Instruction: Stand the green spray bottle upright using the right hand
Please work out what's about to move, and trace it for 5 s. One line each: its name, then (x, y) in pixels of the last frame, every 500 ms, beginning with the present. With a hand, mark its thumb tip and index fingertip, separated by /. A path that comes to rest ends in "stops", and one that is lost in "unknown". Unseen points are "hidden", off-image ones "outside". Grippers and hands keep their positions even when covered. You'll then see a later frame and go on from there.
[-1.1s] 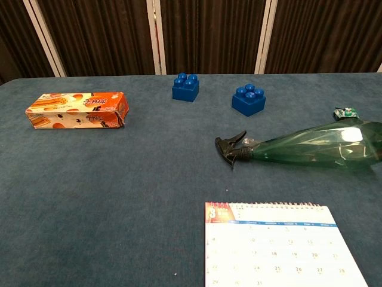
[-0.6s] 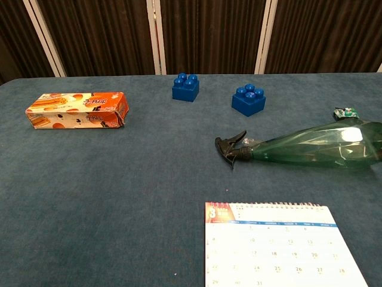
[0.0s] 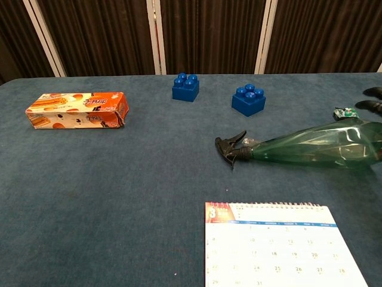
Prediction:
green spray bottle: (316, 146) (316, 146) (316, 144) (311, 136) (300, 126) (279, 95) (260, 65) (294, 44) (323, 63) (316, 97) (320, 99)
right robot hand: (381, 166)/(356, 105) (334, 182)/(276, 131) (305, 170)/(252, 127) (304, 162)/(263, 130) (294, 152)/(258, 123) (271, 120)/(252, 80) (247, 86)/(249, 29) (289, 36)/(298, 5) (318, 62)/(329, 17) (309, 103)/(312, 59) (313, 106)/(319, 55)

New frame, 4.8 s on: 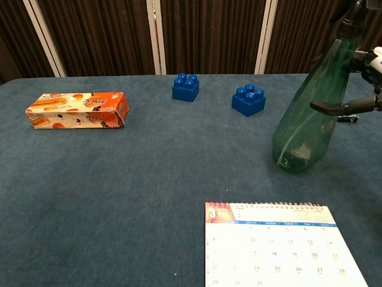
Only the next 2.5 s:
green spray bottle: (318, 98) (322, 100) (324, 112) stops
right robot hand: (310, 105)/(315, 60) (316, 107)/(325, 48) (316, 124)/(326, 55) (318, 142)/(327, 62) (341, 150)/(344, 70) outside

